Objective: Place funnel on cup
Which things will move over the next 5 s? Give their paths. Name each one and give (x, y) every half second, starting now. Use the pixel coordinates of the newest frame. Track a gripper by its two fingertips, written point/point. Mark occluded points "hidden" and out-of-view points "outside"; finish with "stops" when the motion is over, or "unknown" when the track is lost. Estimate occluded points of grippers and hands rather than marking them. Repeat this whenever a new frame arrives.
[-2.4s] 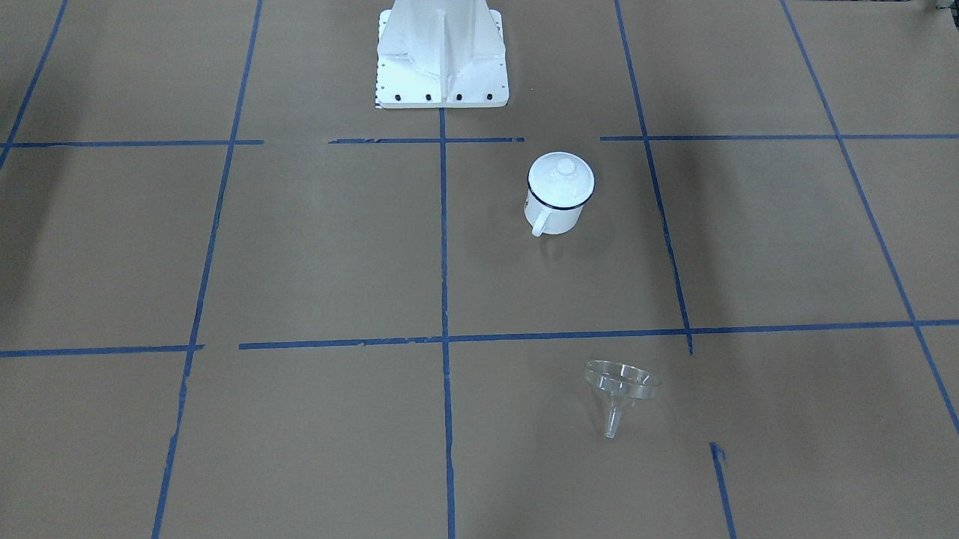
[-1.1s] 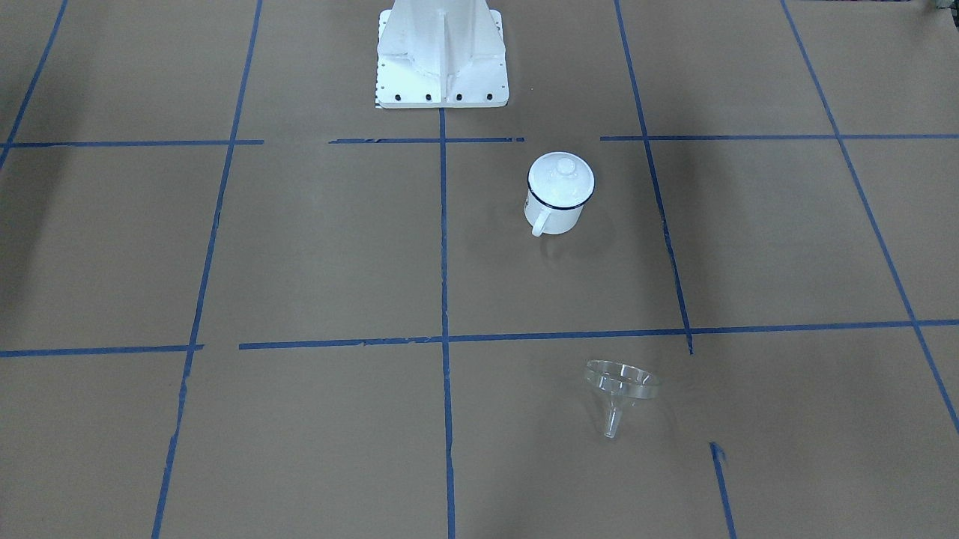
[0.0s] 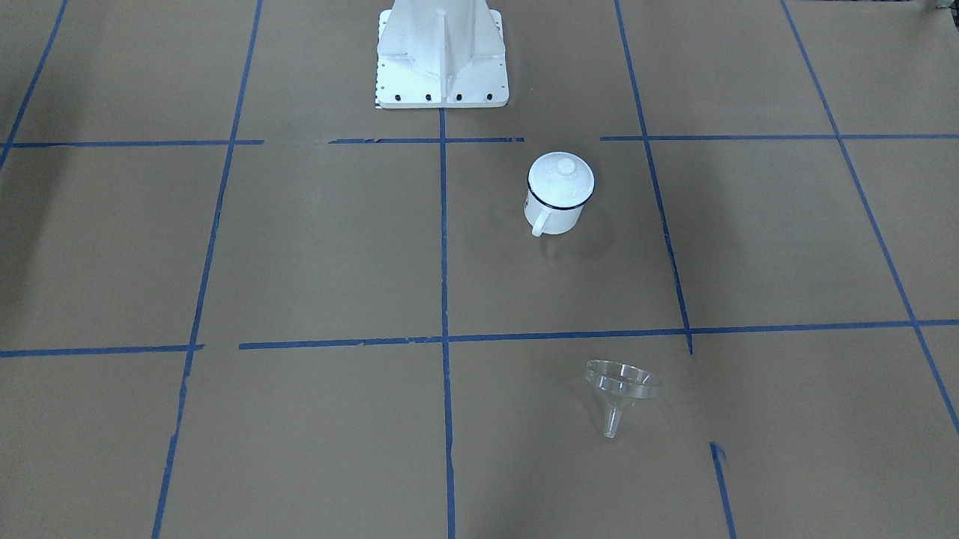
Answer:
white round lid: (560, 178) (560, 178) (560, 178) (560, 178) (560, 178) (560, 178) (560, 178) (561, 178) (569, 172) (578, 166) (616, 170)
robot's left gripper: outside (871, 174)/(801, 172) (702, 153)/(641, 155) (623, 150)/(566, 153) (594, 154)/(542, 158) (589, 165)/(543, 168) (585, 171)/(547, 173) (585, 172)/(551, 174) (582, 172)/(553, 173) (581, 166)/(560, 167) (638, 153)/(614, 153)

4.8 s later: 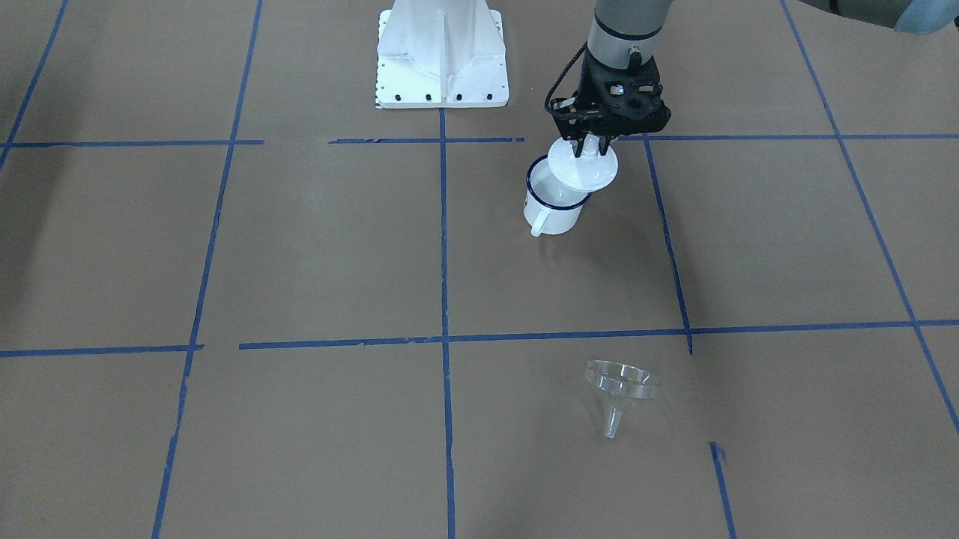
white round lid: (583, 163) (650, 177) (659, 209) (661, 244) (656, 262) (641, 253) (632, 253) (624, 253) stops
robot's left gripper: (602, 154)/(580, 155) (671, 165)/(647, 164) (690, 212)/(667, 211) (684, 255)/(663, 254) (676, 260)/(655, 259) (658, 247)/(638, 245) (665, 238)/(615, 233) (672, 236)/(619, 242) (666, 285)/(632, 310) (638, 335)/(617, 369) (624, 364)/(603, 397)

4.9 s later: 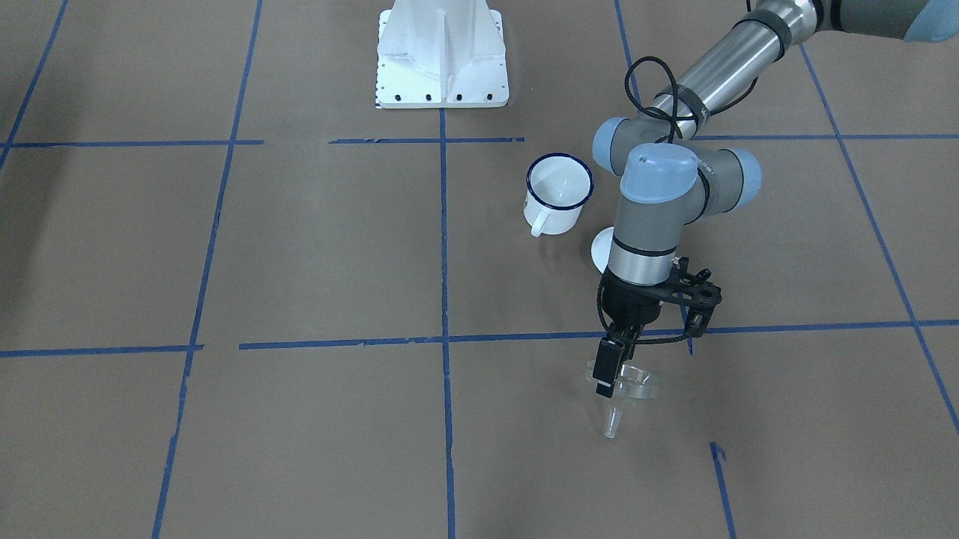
clear plastic funnel: (619, 389) (610, 378) (602, 367) (594, 341) (591, 257) (587, 173) (581, 150) (574, 155) (570, 159) (566, 164) (563, 169)
robot's left gripper: (625, 359)/(604, 393) (616, 376)/(600, 401) (601, 390)/(599, 393) (580, 344)/(577, 346) (583, 229)/(580, 231) (564, 163)/(560, 165) (549, 141)/(545, 143) (547, 157)/(543, 159) (542, 163)/(536, 165) (561, 165)/(519, 183) (547, 167)/(496, 179)

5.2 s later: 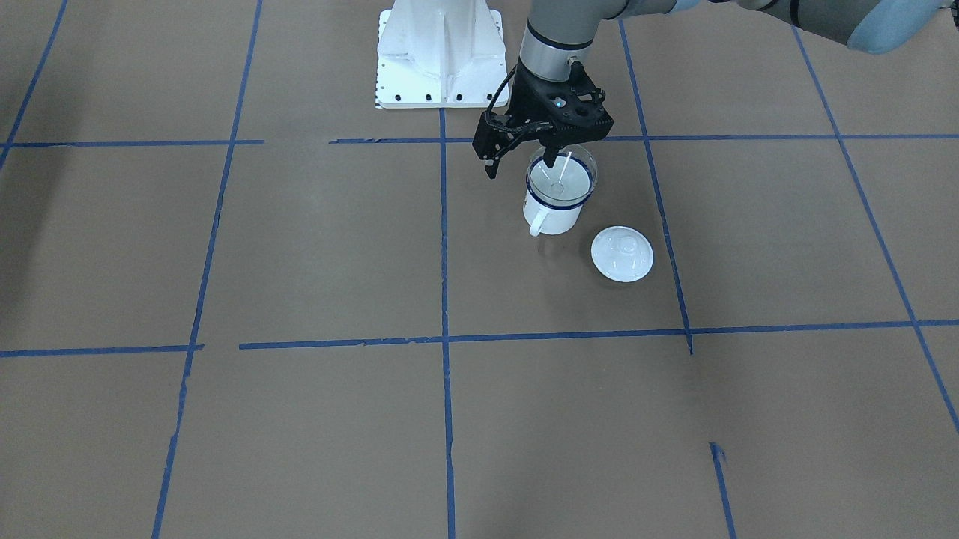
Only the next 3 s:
robot's left gripper: (548, 167)/(495, 176) (653, 196)/(592, 199) (841, 222)/(772, 219) outside/(947, 207) outside outside outside

